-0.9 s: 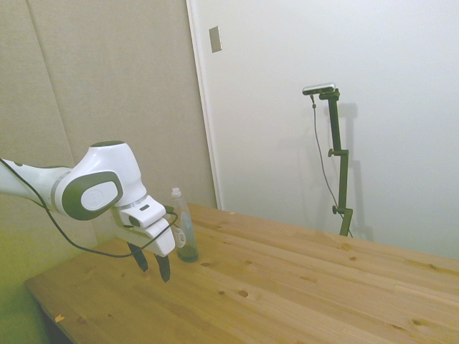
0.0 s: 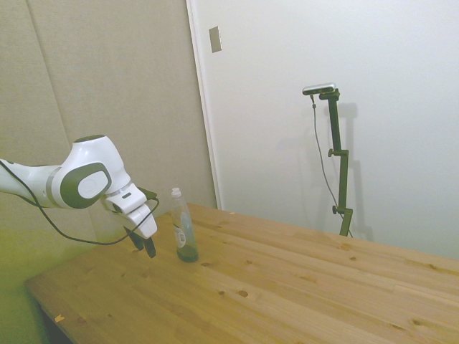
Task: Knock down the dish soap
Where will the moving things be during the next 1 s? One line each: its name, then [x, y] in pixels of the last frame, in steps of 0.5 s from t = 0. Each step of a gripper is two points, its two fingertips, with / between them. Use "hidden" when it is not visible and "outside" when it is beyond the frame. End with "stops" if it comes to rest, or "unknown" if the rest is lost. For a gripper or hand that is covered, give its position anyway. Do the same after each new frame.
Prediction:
gripper: [154, 254]/[142, 246] [157, 239]/[152, 235] [169, 227]/[169, 227]

